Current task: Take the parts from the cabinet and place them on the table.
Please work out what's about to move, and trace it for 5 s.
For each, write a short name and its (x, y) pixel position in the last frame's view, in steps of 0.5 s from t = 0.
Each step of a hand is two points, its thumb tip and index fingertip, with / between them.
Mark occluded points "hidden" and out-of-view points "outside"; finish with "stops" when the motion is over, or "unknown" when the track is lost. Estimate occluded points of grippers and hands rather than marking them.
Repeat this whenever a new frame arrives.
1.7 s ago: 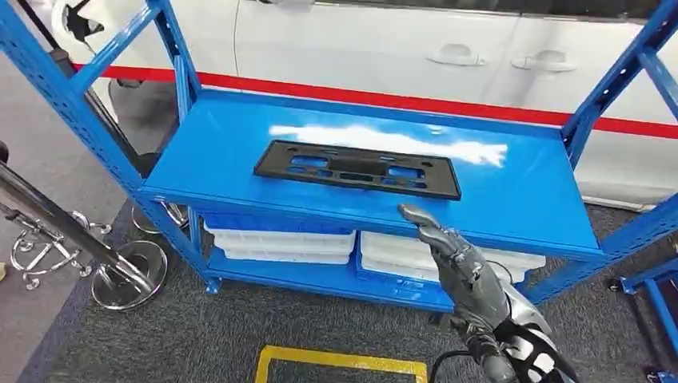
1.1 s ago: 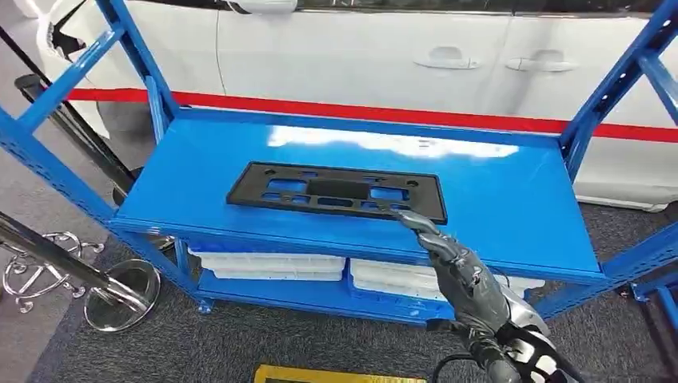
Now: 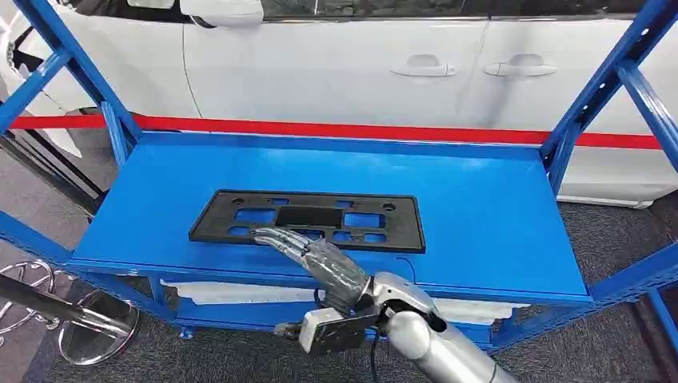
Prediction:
black license plate bracket: (308, 220) (324, 224) (310, 230) (311, 231) (312, 232) (327, 225) (335, 203) (352, 127) (309, 239) (305, 299) (327, 325)
right robot hand: (275, 330)/(254, 237) (275, 297)/(235, 241) (286, 297)/(249, 244) (289, 286)/(262, 229) (293, 274)/(276, 215) (313, 252)/(308, 224) (328, 229)/(328, 206) (358, 199)/(373, 159) (333, 293)/(350, 244) outside outside

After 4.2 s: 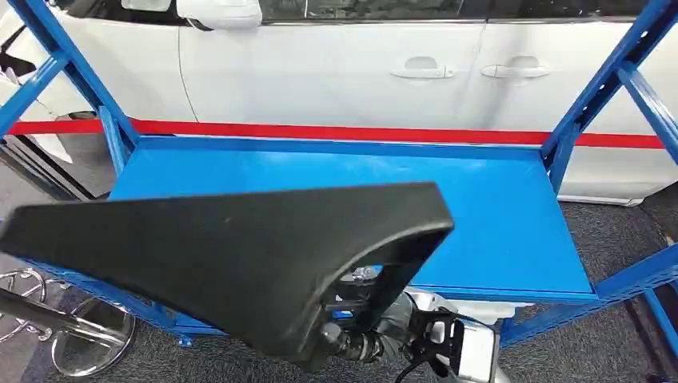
black license plate bracket: (291, 284) (314, 310) (336, 336) (339, 354) (312, 361) (295, 363) (292, 360) (300, 357) (315, 355) (319, 353) (321, 351)
right robot hand: (323, 331)/(341, 278) outside outside outside (366, 365)/(343, 302) (366, 379)/(351, 347) (366, 376)/(352, 342) (372, 373)/(360, 337) (380, 373)/(368, 337) (382, 371)/(370, 335) (384, 369)/(371, 332)

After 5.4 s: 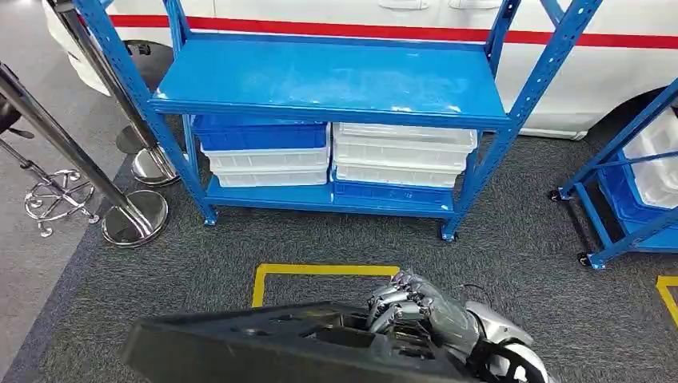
black license plate bracket: (322, 349) (318, 350) (321, 353) (325, 358) (332, 362) (339, 365) (349, 368) (370, 365) (392, 363) (434, 302) (431, 275)
right robot hand: (385, 368)/(372, 330) (389, 375)/(374, 339) (393, 378)/(378, 344) (396, 381)/(381, 357) (398, 381)/(385, 360) (401, 381)/(388, 363) (403, 381)/(390, 362) (405, 381)/(388, 349) (408, 381)/(386, 335) (427, 365)/(394, 316) (424, 348)/(408, 295)

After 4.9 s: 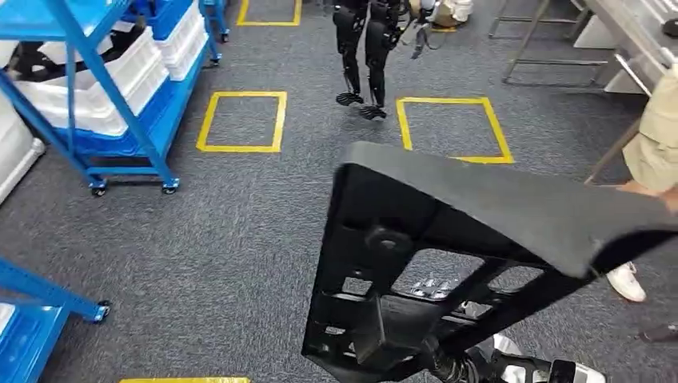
black license plate bracket: (434, 272) (418, 286) (415, 296) (400, 309) (380, 322) (373, 325) (371, 316) (372, 302) (373, 288) (361, 303) (361, 311)
right robot hand: (426, 347)/(413, 293) (415, 352)/(389, 302) (411, 362)/(377, 308) (407, 365)/(366, 316) (393, 369)/(357, 333) (386, 370)/(355, 335) (386, 366)/(358, 328) (390, 358)/(364, 316) (393, 351)/(370, 305) (391, 355)/(371, 314) (392, 360)/(372, 319)

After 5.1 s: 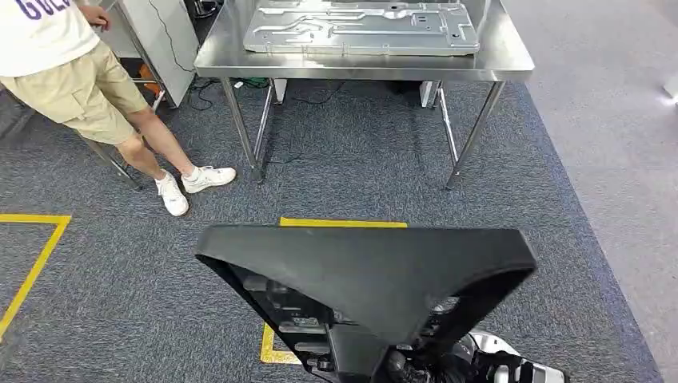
black license plate bracket: (362, 312) (363, 317) (362, 314) (367, 303) (370, 297) (378, 291) (397, 285) (397, 288) (394, 293) (416, 314) (437, 335)
right robot hand: (393, 361)/(373, 320) (391, 365)/(373, 323) (392, 362)/(373, 321) (394, 351)/(375, 311) (395, 346)/(377, 305) (399, 344)/(378, 300) (406, 345)/(381, 299) (407, 347)/(380, 301) (410, 350)/(383, 305) (414, 360)/(388, 316) (419, 370)/(394, 327)

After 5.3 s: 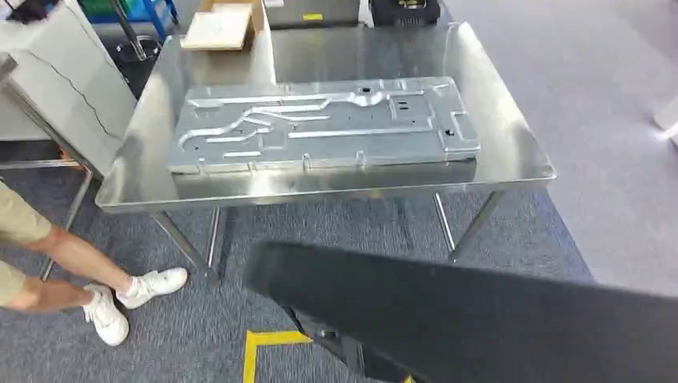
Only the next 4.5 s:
black license plate bracket: (450, 347) (453, 347) (456, 347) (439, 281) (460, 123) (423, 124) (369, 169) (357, 184) (356, 191) (355, 196)
right robot hand: (422, 376)/(397, 333) (423, 377)/(400, 335) (424, 376)/(400, 333) (425, 342)/(389, 289) (472, 167)/(469, 136) (435, 153)/(432, 128) (375, 188)/(360, 163) (381, 172)/(380, 129) (404, 144)/(423, 77) (417, 127)/(449, 47)

